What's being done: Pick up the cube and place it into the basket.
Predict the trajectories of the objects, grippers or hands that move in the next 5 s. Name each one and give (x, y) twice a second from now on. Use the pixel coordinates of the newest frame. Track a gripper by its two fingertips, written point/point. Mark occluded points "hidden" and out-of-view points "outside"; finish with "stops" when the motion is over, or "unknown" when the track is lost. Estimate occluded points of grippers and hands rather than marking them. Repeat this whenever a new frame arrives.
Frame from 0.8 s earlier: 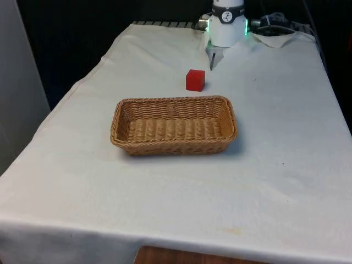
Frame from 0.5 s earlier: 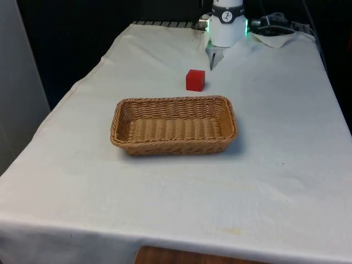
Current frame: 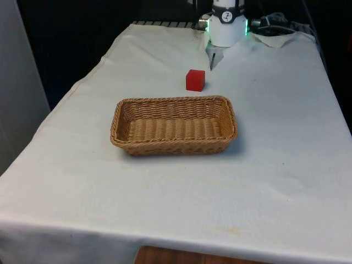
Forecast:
red cube: (195, 80) (195, 80) (195, 80) (195, 80) (195, 80) (195, 80) (195, 80) (195, 80) (195, 80) (196, 79) (196, 70)
black gripper: (196, 10)/(237, 12) (190, 17)/(228, 20) (182, 25)/(218, 28) (175, 37)/(208, 40) (172, 51)/(204, 55) (174, 63)/(204, 65) (179, 71)/(208, 72) (183, 78)/(211, 79) (185, 82)/(208, 82) (187, 79)/(205, 81) (186, 70)/(206, 73)

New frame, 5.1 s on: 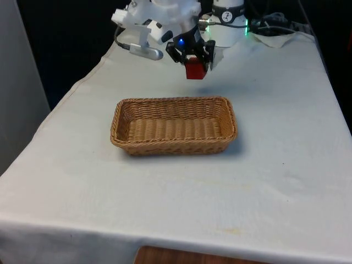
red cube: (196, 68) (194, 63) (192, 62) (189, 63) (186, 71) (180, 79) (176, 89) (173, 102) (172, 113) (172, 113) (172, 124)
black gripper: (186, 68)/(206, 71) (183, 62)/(205, 67) (180, 61)/(203, 66) (177, 62)/(200, 67) (173, 70)/(198, 75) (168, 79)/(193, 83) (163, 89)/(189, 92) (161, 103)/(186, 106) (160, 114)/(185, 117) (160, 114)/(185, 117) (157, 114)/(189, 115)

